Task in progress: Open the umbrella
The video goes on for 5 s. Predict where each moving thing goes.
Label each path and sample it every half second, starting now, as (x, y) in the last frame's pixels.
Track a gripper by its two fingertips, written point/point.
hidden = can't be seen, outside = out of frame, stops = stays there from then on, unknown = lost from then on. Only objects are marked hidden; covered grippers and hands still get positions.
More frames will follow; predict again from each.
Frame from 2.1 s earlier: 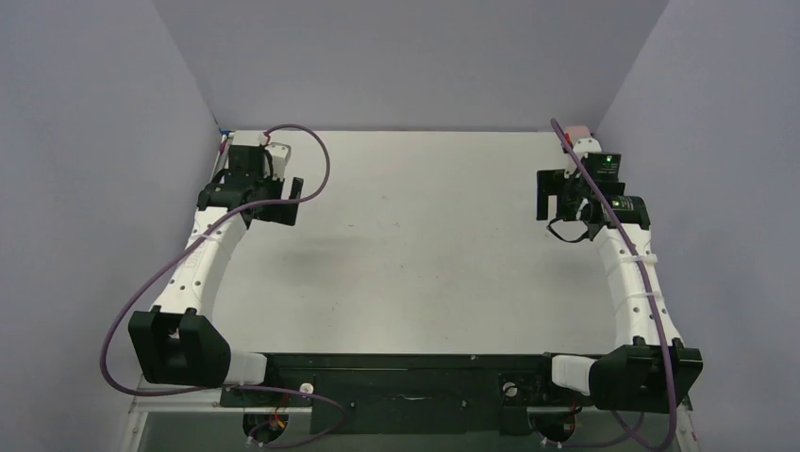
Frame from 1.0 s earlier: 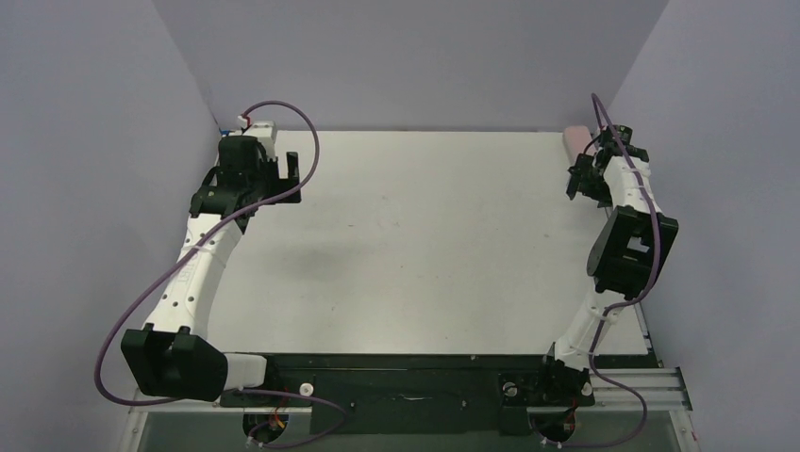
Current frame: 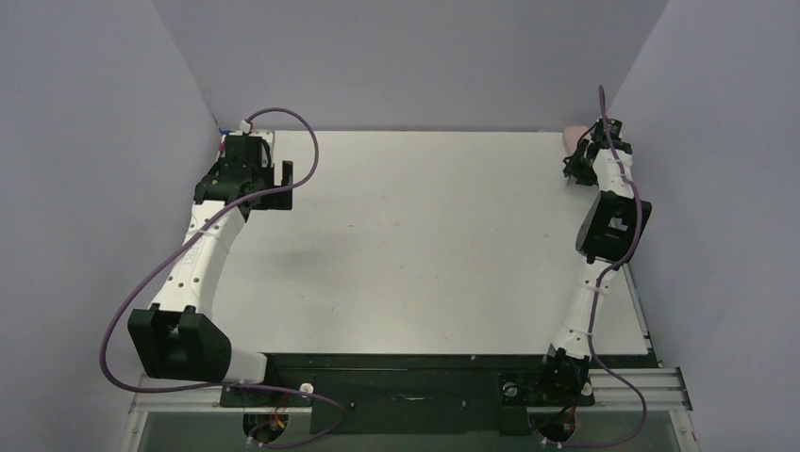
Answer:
pink zippered case: (580, 146) (580, 146) hidden (497, 204) (433, 246) (415, 247) (423, 240) (424, 244) (424, 253) (422, 264) (421, 271)
robot's left gripper: (244, 198)/(283, 200) (241, 196)/(281, 198) (239, 207)/(277, 206) (248, 247)/(283, 238) (258, 263)/(289, 247) (271, 254)/(299, 239) (349, 248)/(372, 264) (384, 268)/(397, 290) (390, 278)/(396, 289) (395, 287)/(399, 295) (397, 288)/(402, 298)
robot's right gripper: (567, 176)/(574, 180) (568, 178)/(568, 178) (531, 183)/(531, 183) (471, 223)/(471, 223) (405, 271)/(405, 271) (382, 232)/(404, 229) (445, 184)/(467, 175) (427, 215)/(443, 201) (425, 230)/(432, 222) (427, 244)/(432, 239) (425, 252)/(429, 247)

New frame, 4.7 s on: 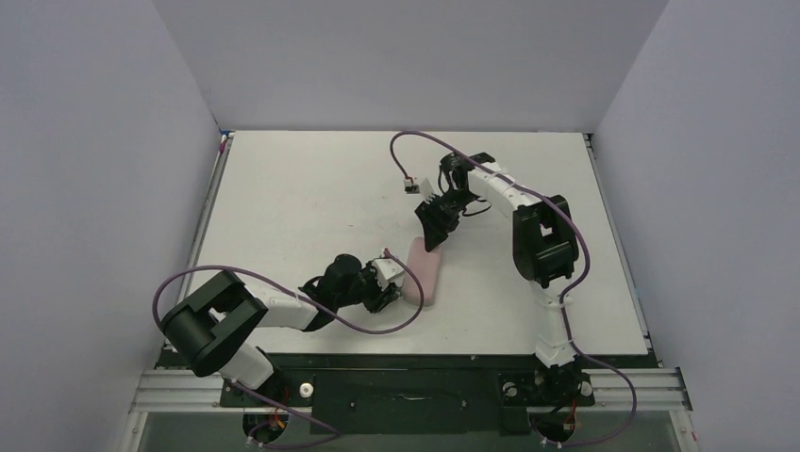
robot's left gripper: (394, 287)/(398, 295) (400, 293)/(404, 302) (394, 298)/(397, 305) (394, 307)/(397, 314) (399, 299)/(402, 306) (405, 298)/(405, 298) (400, 294)/(400, 294) (397, 287)/(397, 287) (395, 282)/(395, 282) (395, 288)/(395, 288) (399, 297)/(399, 297)
robot's right gripper: (427, 251)/(431, 246) (425, 251)/(430, 247) (426, 251)/(430, 247) (427, 251)/(431, 247) (428, 252)/(432, 248) (431, 252)/(435, 248) (439, 253)/(449, 247) (451, 247)/(455, 230) (426, 264)/(429, 247) (425, 260)/(431, 247) (432, 256)/(438, 245)

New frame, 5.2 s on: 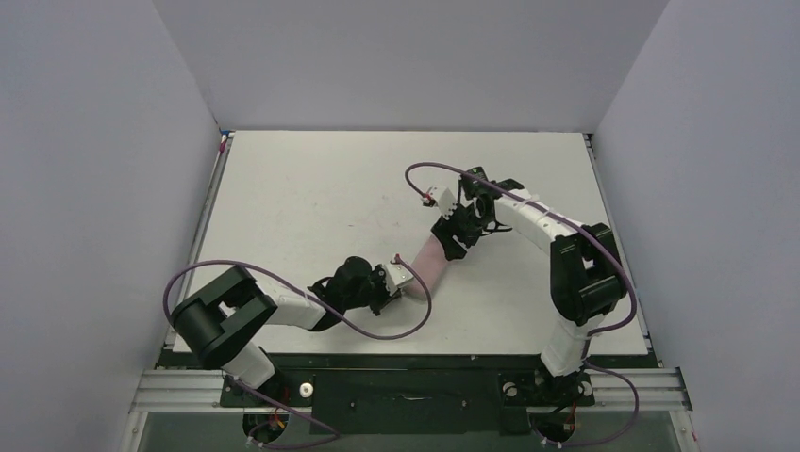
robot's left gripper: (401, 294)/(401, 294) (397, 280)/(397, 280) (399, 276)/(399, 276) (400, 276)/(400, 276) (402, 277)/(402, 277) (408, 291)/(408, 291) (407, 286)/(407, 286) (417, 275)/(417, 275) (435, 284)/(435, 284) (431, 291)/(431, 291) (410, 267)/(410, 267)
robot's right gripper: (448, 258)/(458, 245) (469, 259)/(465, 234) (448, 267)/(433, 244) (444, 265)/(433, 249) (445, 267)/(437, 249) (439, 267)/(438, 250) (434, 264)/(440, 251) (428, 259)/(438, 252) (415, 250)/(424, 247) (427, 255)/(442, 253) (441, 282)/(455, 279)

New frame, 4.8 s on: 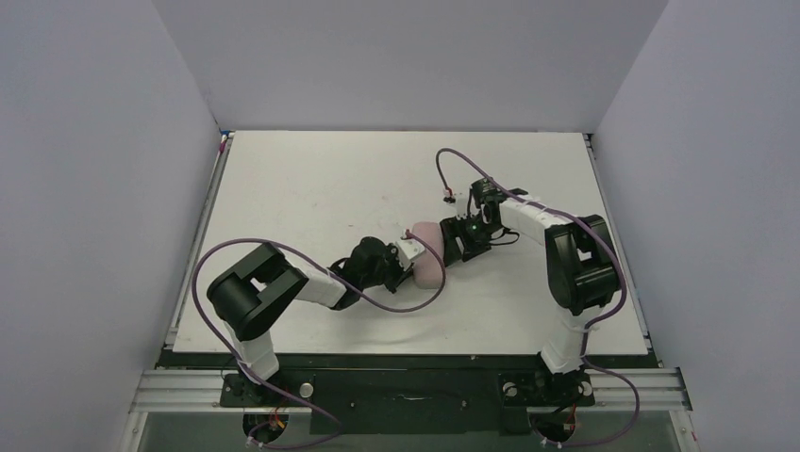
pink zippered case: (428, 255) (430, 259) (431, 260) (428, 258) (429, 257) (432, 256) (436, 256) (439, 257) (443, 263) (445, 270) (442, 270)
robot's left gripper: (414, 272)/(414, 272) (414, 273)/(414, 273) (415, 272)/(415, 272) (411, 286)/(411, 286) (416, 293)/(416, 293) (402, 273)/(402, 273) (405, 271)/(405, 271) (407, 269)/(407, 269) (410, 278)/(410, 278) (413, 289)/(413, 289) (408, 288)/(408, 288)
robot's right gripper: (444, 266)/(460, 263) (446, 272)/(461, 270) (430, 265)/(444, 265) (434, 257)/(434, 257) (433, 256)/(434, 257) (450, 275)/(467, 269) (464, 261)/(460, 232) (450, 256)/(439, 237) (450, 252)/(445, 242) (447, 254)/(446, 251) (448, 267)/(448, 254)

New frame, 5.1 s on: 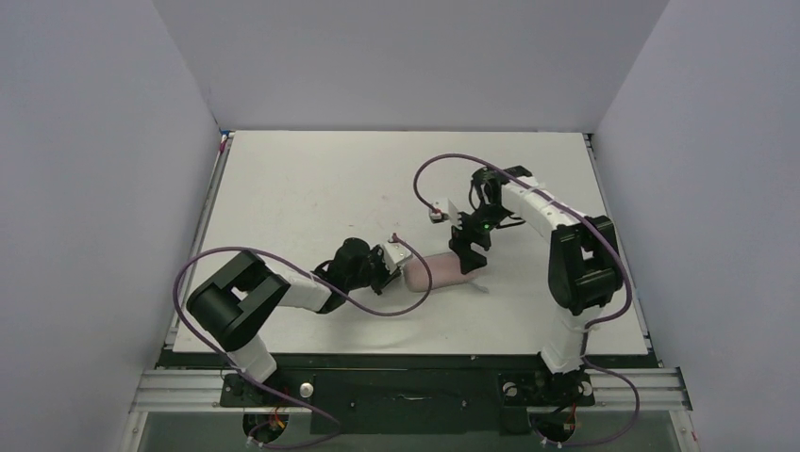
pink zippered case: (441, 270) (440, 271) (439, 270) (438, 266) (436, 264) (424, 259) (423, 256) (425, 255) (418, 264) (414, 268) (409, 274)
robot's left gripper: (402, 274)/(402, 274) (404, 267)/(404, 267) (403, 268)/(403, 268) (399, 269)/(399, 269) (401, 278)/(401, 278) (422, 286)/(422, 286) (406, 265)/(419, 288) (354, 250)/(378, 270) (326, 246)/(355, 254) (324, 251)/(353, 249) (329, 248)/(356, 242)
robot's right gripper: (461, 273)/(461, 253) (451, 279)/(447, 251) (448, 279)/(451, 260) (447, 272)/(447, 272) (444, 273)/(445, 272) (431, 269)/(433, 268) (431, 265)/(433, 263) (438, 263)/(443, 255) (428, 281)/(429, 270) (406, 300)/(407, 276) (401, 317)/(399, 290)

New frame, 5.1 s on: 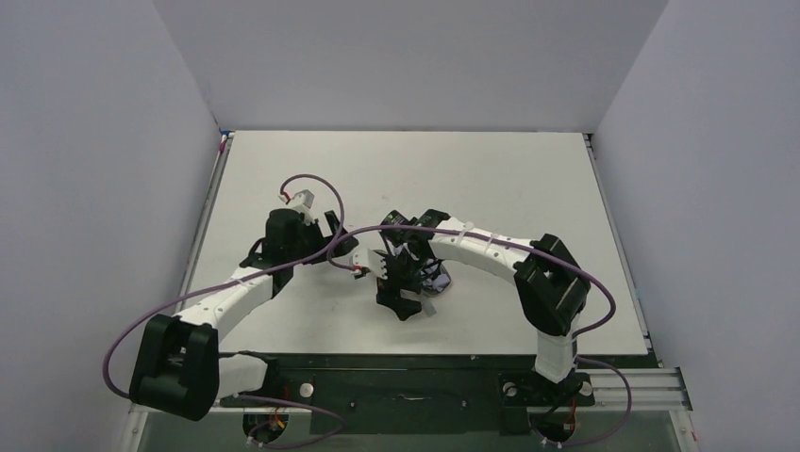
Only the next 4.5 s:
pink zippered case: (408, 275) (408, 275) (408, 276) (408, 276) (401, 277) (393, 273) (390, 269) (383, 259) (365, 240) (293, 228)
folded lavender umbrella: (422, 265) (422, 265) (422, 265) (421, 266) (413, 265) (405, 247) (411, 213) (444, 194) (463, 194) (469, 194)
robot's left gripper: (332, 248)/(358, 241) (354, 267)/(377, 263) (353, 272)/(374, 268) (353, 271)/(373, 267) (348, 267)/(368, 263) (336, 263)/(357, 258) (327, 241)/(355, 240) (403, 264)/(414, 291) (361, 249)/(370, 274) (252, 238)/(266, 257)
robot's right gripper: (400, 320)/(399, 293) (401, 314)/(401, 288) (411, 263)/(423, 246) (412, 265)/(429, 251) (410, 263)/(411, 262) (396, 250)/(398, 249) (409, 210)/(411, 210) (461, 183)/(463, 183) (468, 189)/(470, 189) (469, 191)/(472, 191)

